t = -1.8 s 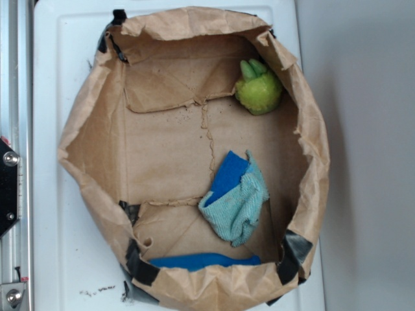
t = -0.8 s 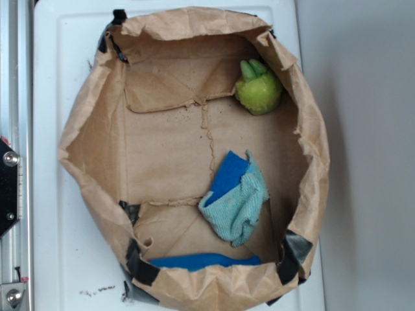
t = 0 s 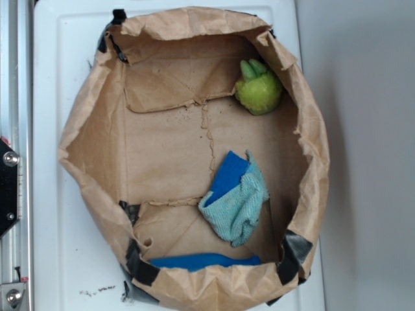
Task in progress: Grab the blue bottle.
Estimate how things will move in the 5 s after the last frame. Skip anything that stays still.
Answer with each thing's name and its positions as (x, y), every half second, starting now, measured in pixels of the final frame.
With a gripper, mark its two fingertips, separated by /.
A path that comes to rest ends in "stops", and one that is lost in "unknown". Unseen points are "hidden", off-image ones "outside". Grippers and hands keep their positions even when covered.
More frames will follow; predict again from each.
black robot gripper: outside outside outside outside outside (91, 191)/(97, 285) (188, 146)/(190, 242) (190, 126)/(190, 223) (188, 133)/(188, 230) (195, 136)/(195, 233) (195, 137)/(195, 233)

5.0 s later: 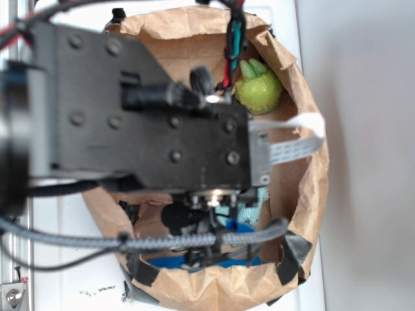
blue bottle: (202, 267) (202, 267) (202, 268) (202, 271) (202, 272) (203, 276) (204, 277) (204, 272) (204, 274) (203, 276) (195, 262)
black robot gripper: (195, 137)/(195, 233) (164, 152)/(164, 242) (176, 165)/(176, 252) (186, 191)/(186, 274) (185, 193)/(185, 275) (195, 204)/(196, 285) (202, 207)/(202, 289) (204, 196)/(202, 281) (203, 206)/(201, 288) (201, 222)/(199, 296) (185, 236)/(183, 281)

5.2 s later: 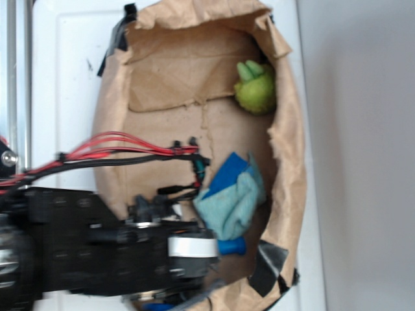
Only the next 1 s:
blue bottle: (188, 251) (166, 220) (174, 198)
light teal cloth: (231, 202) (220, 175) hidden
blue sponge: (226, 180) (213, 162) hidden
black robot gripper: (172, 235)/(170, 270) (152, 205)/(155, 240) (170, 181)/(178, 217)

